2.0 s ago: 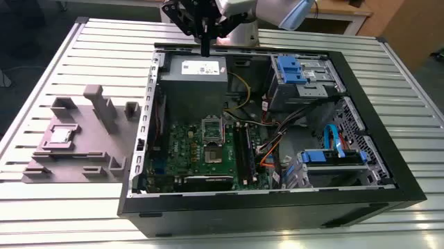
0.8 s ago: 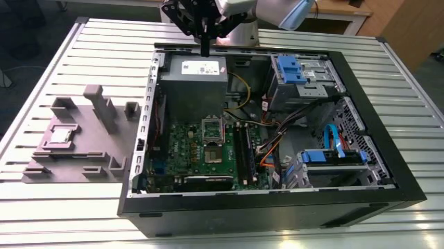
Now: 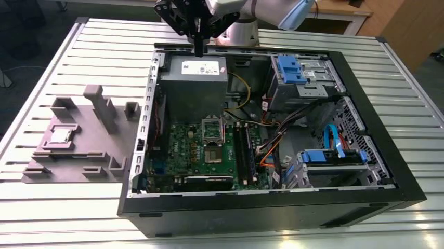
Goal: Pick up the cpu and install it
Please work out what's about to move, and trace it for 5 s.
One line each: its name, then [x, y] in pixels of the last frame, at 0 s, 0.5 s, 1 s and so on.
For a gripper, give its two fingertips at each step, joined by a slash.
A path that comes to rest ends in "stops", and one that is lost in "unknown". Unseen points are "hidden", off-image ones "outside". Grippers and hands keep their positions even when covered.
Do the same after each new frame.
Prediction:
gripper: [200, 57]/[199, 57] [196, 57]/[196, 57] [195, 57]/[195, 57] [195, 57]/[195, 57] [194, 57]/[193, 57] [189, 57]/[189, 57] [184, 57]/[184, 57] [177, 57]/[177, 57] [169, 57]/[169, 57] [161, 57]/[160, 57] [153, 57]/[153, 57]

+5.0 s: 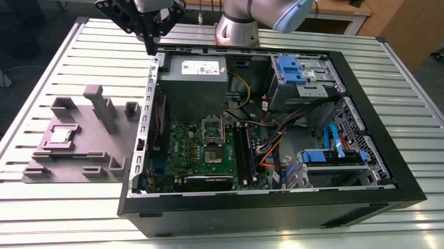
gripper: [153, 57]/[153, 57] [146, 57]/[146, 57] [140, 56]/[140, 56] [135, 56]/[135, 56] [130, 57]/[129, 57] [125, 57]/[125, 57] [124, 57]/[124, 57] [124, 57]/[123, 57] [119, 57]/[119, 57] [113, 57]/[113, 57] [108, 58]/[107, 58]

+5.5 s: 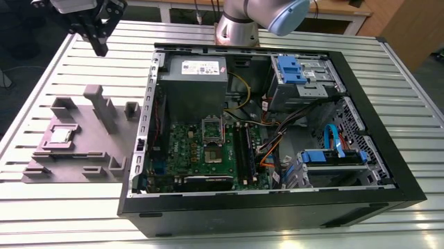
gripper: [103, 59]/[103, 59] [100, 60]/[99, 60] [95, 62]/[95, 62] [90, 64]/[90, 64] [87, 65]/[87, 65] stops

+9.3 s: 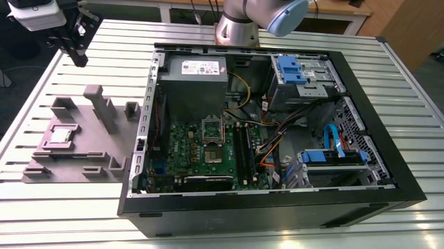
gripper: [83, 70]/[83, 70] [83, 70]/[83, 70] [81, 73]/[81, 73] [77, 76]/[76, 76] [72, 79]/[72, 79] [68, 82]/[68, 82] [64, 85]/[64, 85] [61, 89]/[60, 89] [57, 93]/[57, 93] [56, 97]/[56, 97] [56, 97]/[56, 97]

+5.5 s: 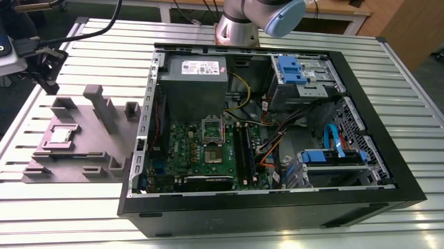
gripper: [56, 99]/[56, 99] [55, 103]/[55, 103] [55, 107]/[55, 107] [54, 112]/[54, 112] [54, 116]/[54, 116] [54, 121]/[54, 121] [54, 124]/[54, 124] [54, 127]/[54, 127] [55, 130]/[55, 130] [56, 133]/[56, 133] [56, 134]/[56, 134]

